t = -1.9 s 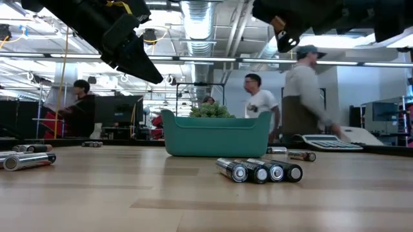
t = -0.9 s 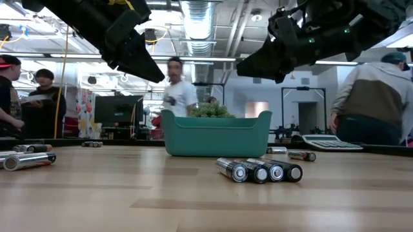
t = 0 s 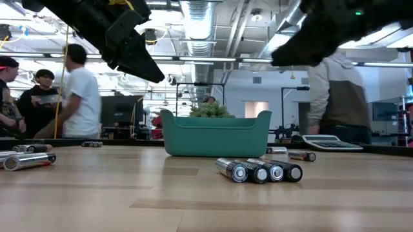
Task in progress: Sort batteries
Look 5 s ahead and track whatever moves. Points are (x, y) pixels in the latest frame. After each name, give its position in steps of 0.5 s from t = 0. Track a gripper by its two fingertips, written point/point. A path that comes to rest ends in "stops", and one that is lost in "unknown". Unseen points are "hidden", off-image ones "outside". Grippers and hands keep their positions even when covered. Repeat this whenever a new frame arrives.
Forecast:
black and copper battery: (301, 156) (301, 156) (300, 156) (300, 156) (299, 155) (298, 147) (293, 133) (283, 112) (264, 90) (234, 70) (204, 49)
robot's left gripper: (159, 80)/(162, 79) (159, 80)/(162, 79) (159, 80)/(162, 79) (159, 80)/(162, 79) (159, 80)/(162, 79) (159, 80)/(162, 79) (159, 81)/(162, 79) (159, 81)/(162, 79) (164, 76)/(166, 73) (177, 41)/(177, 34) (180, 33)/(180, 26)
robot's right gripper: (272, 58)/(272, 65) (306, 113)/(305, 116) (301, 160)/(305, 157) (295, 164)/(300, 162) (297, 165)/(299, 164) (295, 153)/(297, 152) (289, 135)/(290, 135) (278, 111)/(279, 111) (266, 83)/(266, 85) (234, 52)/(234, 53) (195, 39)/(196, 41)

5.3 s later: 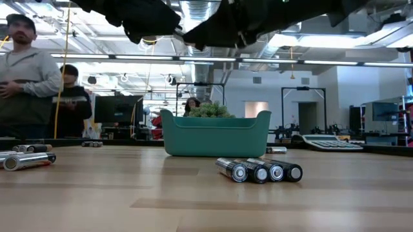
robot's left gripper: (180, 33)/(178, 25) (187, 40)/(187, 33) (188, 37)/(187, 34) (188, 36)/(187, 33) (185, 34)/(184, 31) (180, 43)/(177, 38) (179, 44)/(178, 42) (179, 46)/(178, 41) (182, 35)/(180, 30) (180, 37)/(180, 35) (181, 37)/(180, 35)

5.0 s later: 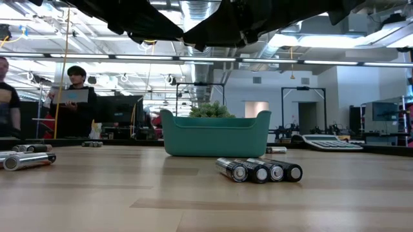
black and copper battery: (183, 39) (183, 39) (183, 39) (176, 33) (166, 25) (83, 14) hidden hidden hidden hidden hidden
robot's left gripper: (181, 37)/(180, 35) (181, 36)/(180, 35) (181, 36)/(181, 34) (180, 38)/(180, 36) (165, 28)/(164, 27) outside outside outside outside outside (92, 59)/(87, 51)
robot's right gripper: (186, 41)/(187, 42) (186, 42)/(187, 44) (185, 42)/(188, 45) (185, 45)/(190, 50) (189, 55)/(194, 59) (189, 56)/(194, 60) (189, 57)/(194, 61) (190, 60)/(195, 63) (190, 62)/(196, 65) (190, 62)/(196, 65) (209, 48)/(212, 51)

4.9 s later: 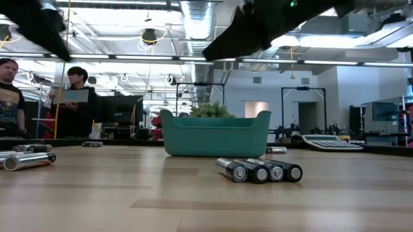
silver Energizer battery: (30, 161) (30, 161) (30, 161) (30, 161) (30, 161) (30, 161) (30, 161) (30, 161) (26, 162) (25, 161) (19, 162)
robot's left gripper: (75, 59)/(66, 49) (113, 55)/(102, 43) (81, 103)/(69, 91) (62, 109)/(66, 97) (48, 133)/(51, 125) (44, 138)/(47, 133) (46, 142)/(50, 138) (44, 146)/(47, 143) (42, 149)/(45, 146) (36, 159)/(40, 157) (34, 168)/(36, 169)
robot's right gripper: (204, 56)/(207, 59) (228, 48)/(230, 52) (232, 57)/(234, 60) stops

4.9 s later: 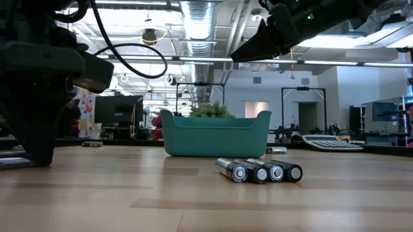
silver Energizer battery: (19, 162) (18, 161) (15, 123) (11, 75) (9, 46) hidden hidden hidden hidden hidden hidden
robot's left gripper: (35, 168)/(36, 168) (34, 169)/(34, 169) (46, 151)/(46, 151) (48, 100)/(46, 97) outside outside outside outside outside (43, 78)/(42, 76) outside
robot's right gripper: (232, 58)/(234, 61) (232, 58)/(234, 61) (232, 58)/(234, 61) (232, 58)/(234, 61) (232, 58)/(234, 61) (232, 64)/(234, 66) (230, 69)/(233, 70) stops

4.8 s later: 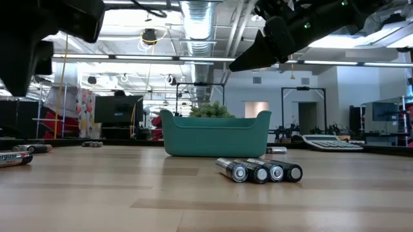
robot's left gripper: (9, 90)/(8, 89) outside outside outside (30, 116)/(37, 110) (18, 134)/(29, 131) (9, 146)/(19, 145) (1, 160)/(10, 161) outside/(2, 170) (4, 168)/(5, 169) (32, 137)/(31, 137)

